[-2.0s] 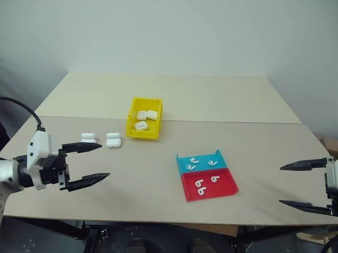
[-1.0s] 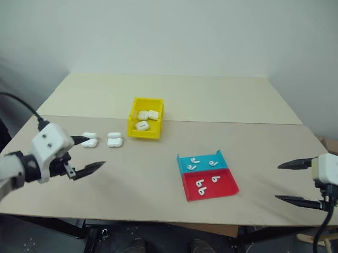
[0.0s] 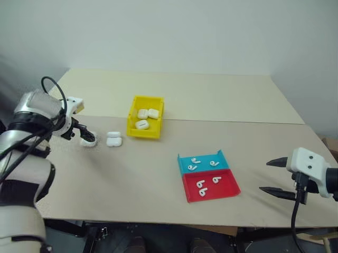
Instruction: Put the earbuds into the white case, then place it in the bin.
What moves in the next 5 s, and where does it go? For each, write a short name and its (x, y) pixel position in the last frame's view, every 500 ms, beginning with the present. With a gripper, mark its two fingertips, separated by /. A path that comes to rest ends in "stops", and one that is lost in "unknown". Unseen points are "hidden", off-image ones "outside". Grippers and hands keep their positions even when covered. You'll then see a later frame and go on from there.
white earbud case: (89, 140) (89, 140) (89, 140) (89, 140) (89, 140) (91, 137) (105, 123) (110, 117) stops
left gripper: (73, 132)/(95, 140) (69, 136)/(91, 143) (74, 137)/(98, 140) (75, 138)/(98, 141) (75, 141)/(97, 143) (78, 140)/(98, 143) (77, 123)/(93, 125) (86, 123)/(101, 129) (97, 133)/(113, 139) (99, 133)/(117, 137) (101, 134)/(121, 135)
right gripper: (266, 164)/(259, 188) (268, 167)/(259, 190) (269, 167)/(260, 189) (270, 168)/(261, 191) (270, 169)/(261, 191) (271, 170)/(262, 193) (271, 170)/(262, 193) (271, 166)/(262, 190) (269, 164)/(260, 187) (268, 166)/(259, 189) (267, 168)/(257, 190)

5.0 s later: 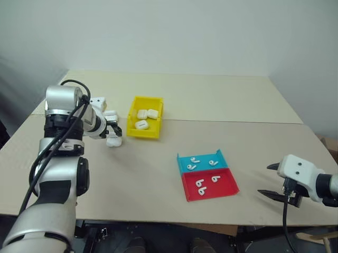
white earbud case: (114, 140) (114, 140) (114, 140) (114, 140) (117, 139) (134, 134) (147, 139) (152, 168) (147, 177) stops
left gripper: (101, 134)/(121, 135) (103, 141)/(122, 143) (104, 144)/(123, 145) (105, 144)/(122, 145) (110, 142)/(125, 145) (127, 134)/(143, 143) (141, 136)/(158, 151) (147, 159)/(161, 181) (143, 168)/(157, 190) stops
right gripper: (267, 168)/(257, 190) (267, 171)/(258, 193) (267, 172)/(258, 195) (267, 173)/(259, 196) (266, 171)/(258, 194) (255, 158)/(251, 185) (242, 149)/(242, 179) (218, 171)/(230, 202) (208, 173)/(212, 194) (201, 178)/(207, 194) (200, 181)/(206, 194)

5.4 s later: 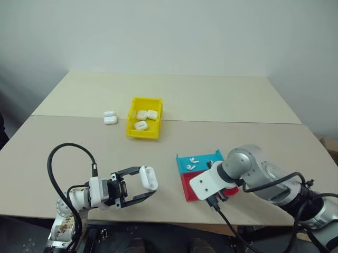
white earbud case: (148, 178) (150, 179) (150, 179) (150, 179) (152, 171) (154, 163) (158, 147) (174, 136) (180, 140) (182, 141) (182, 142)
white earbud: hidden hidden hidden hidden hidden hidden (201, 134) (203, 104) (195, 110) (186, 124) (186, 128)
left gripper: (145, 169)/(156, 191) (146, 169)/(157, 192) (147, 169)/(158, 191) (147, 169)/(157, 191) (148, 162)/(160, 184) (149, 155)/(163, 176) (153, 142)/(169, 161) (168, 131)/(186, 154) (173, 132)/(190, 163) (176, 132)/(192, 164) (176, 133)/(192, 165)
right gripper: (200, 183)/(205, 195) (199, 185)/(204, 195) (199, 186)/(204, 195) (200, 189)/(202, 194) (201, 176)/(202, 183) (201, 163)/(202, 171) (199, 129)/(197, 139) (200, 99)/(198, 110) (191, 103)/(190, 115) (183, 118)/(182, 130) (183, 118)/(182, 133)

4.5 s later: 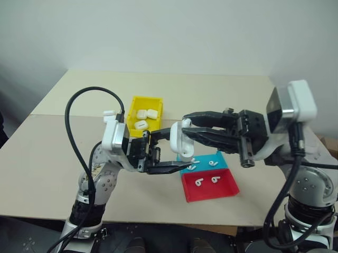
white earbud case: (182, 141) (182, 142) (182, 144) (169, 157) (156, 176) stops
white earbud: (186, 124) (186, 128) (186, 132) (172, 150) (159, 168) stops
left gripper: (176, 132)/(192, 164) (176, 133)/(192, 165) (176, 134)/(192, 165) (164, 147)/(177, 176) (151, 166)/(164, 192) (150, 168)/(163, 193) (151, 168)/(163, 192) stops
right gripper: (183, 118)/(182, 130) (183, 118)/(182, 133) (184, 119)/(182, 137) (199, 113)/(198, 130) (205, 140)/(208, 152) (206, 151)/(211, 162) (207, 155)/(212, 165) (207, 158)/(212, 166) (208, 159)/(213, 166) stops

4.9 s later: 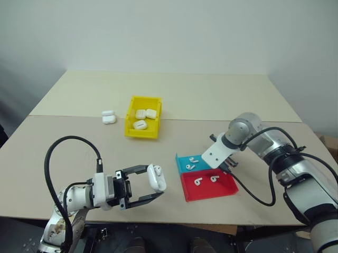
white earbud case: (157, 178) (157, 176) (168, 153) (183, 137) (192, 133) (193, 134) (193, 134) (192, 137) (201, 139) (203, 136) (199, 133)
white earbud: (158, 171) (158, 169) (170, 147) (185, 130) (193, 125) (195, 126) (195, 126) (194, 129) (204, 132) (206, 131) (202, 129)
white earbud: hidden hidden (216, 105) (216, 104) (209, 117) (202, 131) (200, 137) (198, 142) (207, 145) (208, 142) (203, 138)
left gripper: (153, 168)/(164, 192) (153, 166)/(164, 190) (163, 145)/(177, 170) (177, 130)/(194, 155) (185, 126)/(203, 152) (187, 126)/(204, 153) (187, 126)/(204, 153) (187, 129)/(202, 155) (195, 129)/(208, 155) (197, 126)/(209, 151) (192, 123)/(205, 148)
right gripper: (210, 161)/(212, 166) (210, 160)/(212, 166) (214, 118)/(212, 125) (215, 99)/(212, 108) (207, 111)/(204, 121) (201, 125)/(197, 135) (198, 129)/(194, 142) (213, 114)/(210, 128) (189, 117)/(188, 123) (167, 125)/(166, 129) (157, 125)/(157, 128)

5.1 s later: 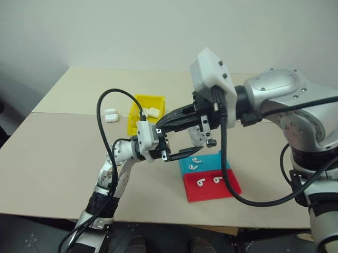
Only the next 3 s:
white earbud case: (198, 132) (201, 137) (201, 137) (175, 115) (150, 93) (149, 110) (154, 125)
left gripper: (191, 123)/(203, 147) (195, 126)/(208, 151) (195, 127)/(206, 151) (169, 108)/(182, 126) (143, 89)/(158, 102) (137, 100)/(153, 108) (135, 105)/(153, 111)
right gripper: (156, 125)/(156, 128) (159, 124)/(159, 127) (220, 141)/(220, 144) (221, 125)/(221, 128) (223, 110)/(223, 112) (219, 117)/(219, 120) (216, 123)/(216, 125)

